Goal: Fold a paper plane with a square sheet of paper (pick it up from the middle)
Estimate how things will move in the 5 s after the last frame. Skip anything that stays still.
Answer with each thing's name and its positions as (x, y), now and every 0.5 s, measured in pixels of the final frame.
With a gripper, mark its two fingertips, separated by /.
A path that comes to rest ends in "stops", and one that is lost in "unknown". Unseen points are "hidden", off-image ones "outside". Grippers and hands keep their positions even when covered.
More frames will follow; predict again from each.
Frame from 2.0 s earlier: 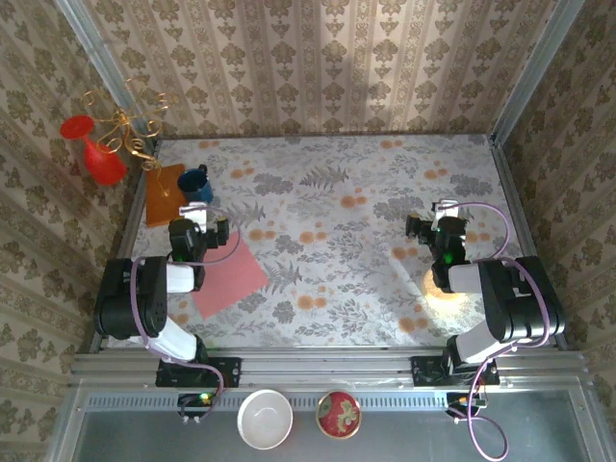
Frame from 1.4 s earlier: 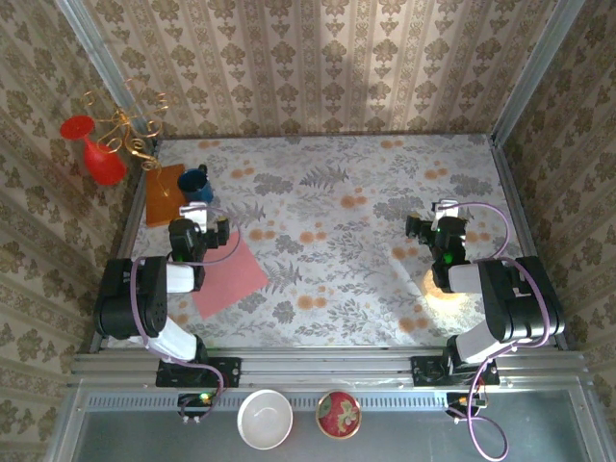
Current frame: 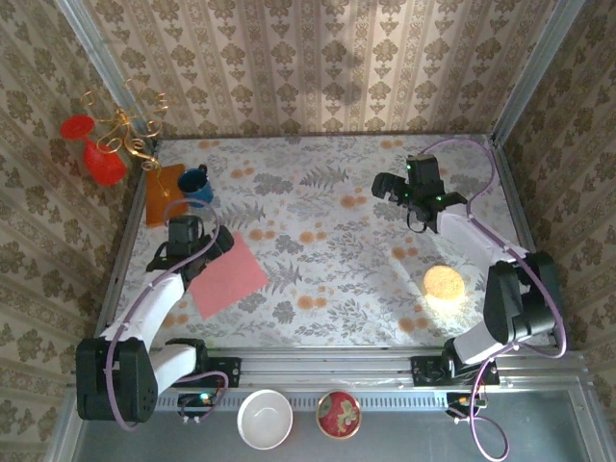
pink sheet of paper: (222, 273) (258, 262) (293, 250) (328, 239) (328, 239) (328, 239) (328, 237) (326, 235) (320, 235) (317, 232) (324, 207)
robot's left gripper: (196, 252)/(224, 236) (221, 274)/(245, 257) (275, 245)/(295, 237) (322, 235)/(339, 231) (305, 226)/(324, 222) (312, 232)/(331, 227) (312, 237)/(331, 232) (313, 237)/(332, 231) (313, 237)/(330, 232) (309, 229)/(318, 226) (320, 199)/(325, 195)
robot's right gripper: (382, 183)/(414, 192) (373, 187)/(402, 199) (373, 191)/(401, 204) (382, 202)/(406, 215) (351, 230)/(363, 237) (347, 234)/(357, 239) (348, 238)/(357, 243) (343, 235)/(350, 240) (336, 237)/(341, 241) (355, 213)/(369, 223) (337, 195)/(352, 206)

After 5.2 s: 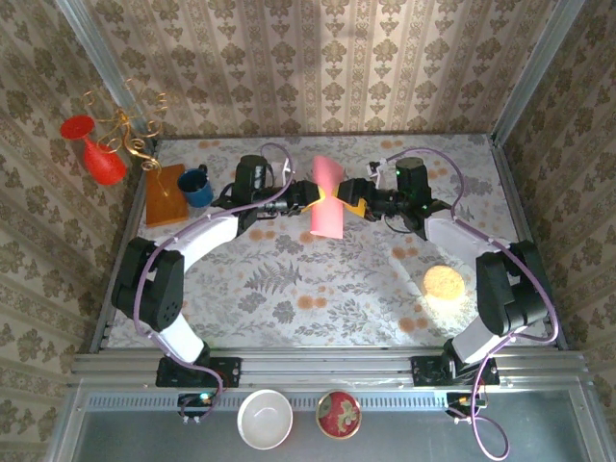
pink sheet of paper: (327, 197) (325, 203) (324, 210) (323, 211) (323, 221) (330, 233) (354, 239) (336, 242) (322, 244) (329, 247) (330, 248)
robot's left gripper: (320, 199)/(325, 195) (320, 199)/(324, 195) (314, 211)/(318, 207) (314, 212)/(318, 208) (314, 220)/(321, 214) (298, 233)/(313, 220) (295, 244)/(317, 234) (277, 231)/(298, 217) (289, 241)/(310, 231) (299, 252)/(320, 246) (311, 249)/(326, 245)
robot's right gripper: (333, 193)/(346, 203) (328, 196)/(339, 206) (329, 201)/(340, 209) (333, 202)/(339, 206) (338, 211)/(339, 211) (334, 224)/(335, 224) (339, 239)/(339, 239) (320, 219)/(320, 220) (326, 236)/(327, 236) (335, 247)/(336, 247) (341, 247)/(342, 248)

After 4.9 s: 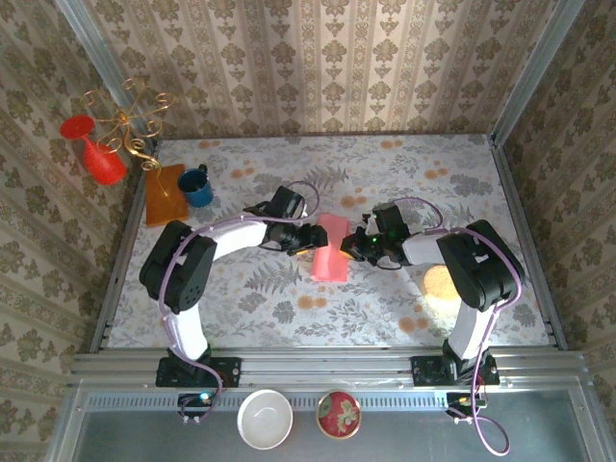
robot's left gripper: (310, 249)/(325, 244) (314, 251)/(325, 248) (313, 252)/(324, 250) (312, 254)/(323, 251) (312, 255)/(323, 252) (312, 255)/(323, 253) (312, 255)/(323, 253) (312, 256)/(323, 253) (312, 256)/(323, 253) (309, 250)/(322, 247) (318, 232)/(326, 231)
robot's right gripper: (341, 248)/(341, 248) (343, 248)/(344, 249) (361, 232)/(369, 239) (370, 224)/(379, 230) (362, 223)/(370, 228) (356, 230)/(363, 234) (346, 236)/(351, 239) (340, 238)/(345, 240) (342, 247)/(346, 248) stops

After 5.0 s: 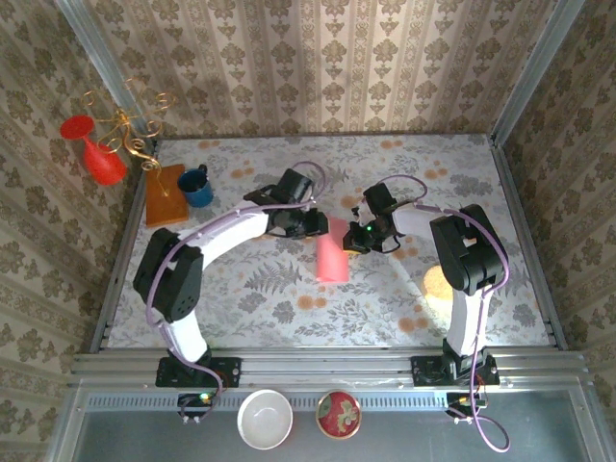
robot's left gripper: (317, 232)/(325, 230) (334, 245)/(335, 244) (333, 247)/(334, 247) (315, 248)/(316, 248) (314, 234)/(314, 234) (320, 239)/(321, 238) (309, 225)/(310, 225) (323, 231)/(323, 230) (304, 218)/(305, 217) (321, 229)/(322, 229) (299, 216)/(300, 215)

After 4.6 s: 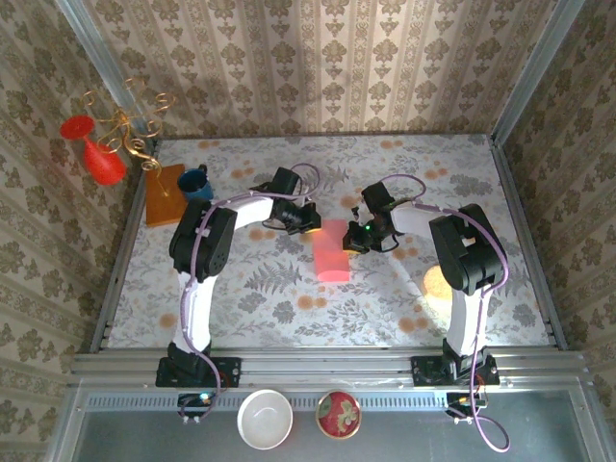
robot's left gripper: (319, 227)/(320, 227) (297, 214)/(298, 213) (329, 245)/(330, 245) (322, 256)/(323, 256) (314, 256)/(314, 256) (320, 265)/(320, 265) (326, 260)/(326, 260) (314, 278)/(314, 278) (294, 265)/(298, 264) (311, 237)/(319, 233) (315, 236)/(323, 231)
robot's right gripper: (347, 253)/(348, 253) (347, 252)/(348, 253) (347, 253)/(348, 253) (347, 253)/(348, 253) (347, 253)/(348, 253) (347, 253)/(348, 254) (347, 253)/(348, 253) (347, 253)/(348, 253) (343, 248)/(346, 249) (343, 240)/(355, 244) (348, 257)/(359, 263)

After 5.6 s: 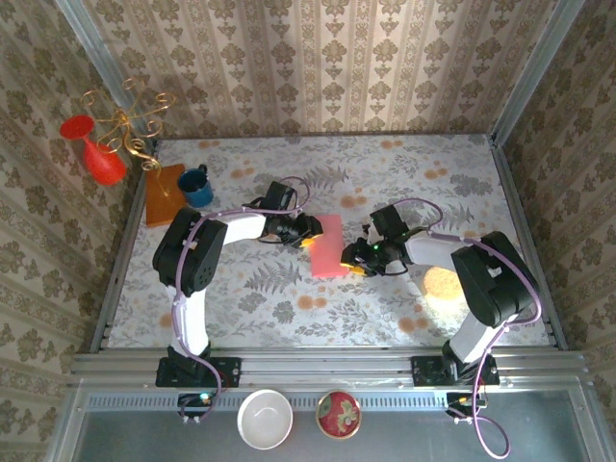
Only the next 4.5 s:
robot's right gripper: (342, 262)/(352, 268) (340, 264)/(346, 267) (345, 266)/(346, 267) (346, 265)/(346, 265) (330, 250)/(331, 250) (325, 248)/(326, 248) stops

